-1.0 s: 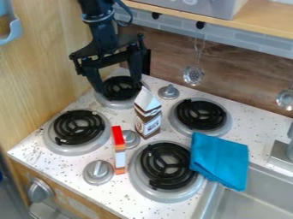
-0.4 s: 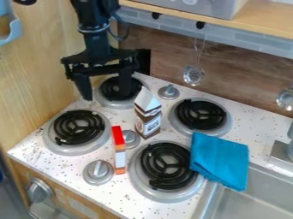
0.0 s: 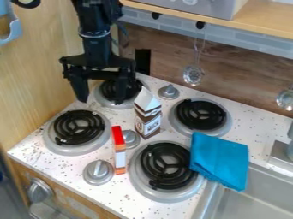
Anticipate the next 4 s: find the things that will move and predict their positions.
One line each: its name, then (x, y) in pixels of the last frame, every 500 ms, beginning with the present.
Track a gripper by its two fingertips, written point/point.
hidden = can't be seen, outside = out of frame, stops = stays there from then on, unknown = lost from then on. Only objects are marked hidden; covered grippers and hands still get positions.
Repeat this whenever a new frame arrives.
black robot gripper: (84, 102)/(119, 104) (80, 104)/(113, 109) (77, 105)/(109, 112) (77, 105)/(109, 112) (99, 128)/(132, 138) (127, 156)/(160, 169) (155, 184)/(188, 201) (150, 198)/(183, 208) (146, 213)/(178, 216)

